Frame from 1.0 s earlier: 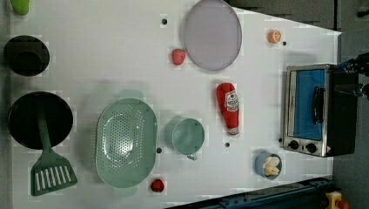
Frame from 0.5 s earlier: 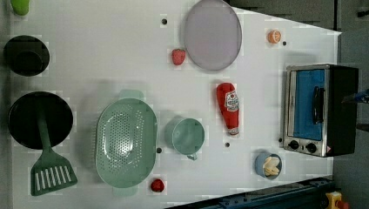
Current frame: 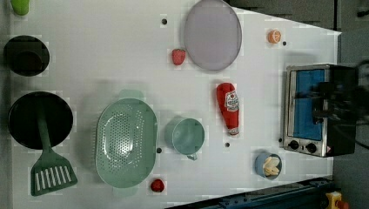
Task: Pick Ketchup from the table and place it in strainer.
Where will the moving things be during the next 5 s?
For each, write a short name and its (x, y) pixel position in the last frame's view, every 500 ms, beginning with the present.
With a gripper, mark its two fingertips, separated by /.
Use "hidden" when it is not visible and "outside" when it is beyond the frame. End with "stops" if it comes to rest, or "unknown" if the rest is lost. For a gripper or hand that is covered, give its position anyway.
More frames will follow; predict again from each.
red ketchup bottle: (229, 107) (229, 107) (229, 107) (228, 108) (231, 104) (250, 97) (268, 89) (208, 115) (152, 137) (123, 141) (125, 141)
robot gripper: (313, 114)/(295, 96) (268, 108)/(245, 108) (250, 112)/(231, 113) (238, 115)/(219, 116) (236, 110)/(218, 111) (254, 104)/(236, 104) (270, 98)/(248, 95) (212, 126)/(190, 123) (154, 145)/(133, 142) (155, 137)/(130, 134) (216, 126)/(189, 118)

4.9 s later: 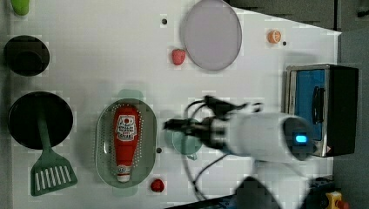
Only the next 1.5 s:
robot gripper: (191, 129)/(164, 125) (288, 117)/(264, 98) outside outside

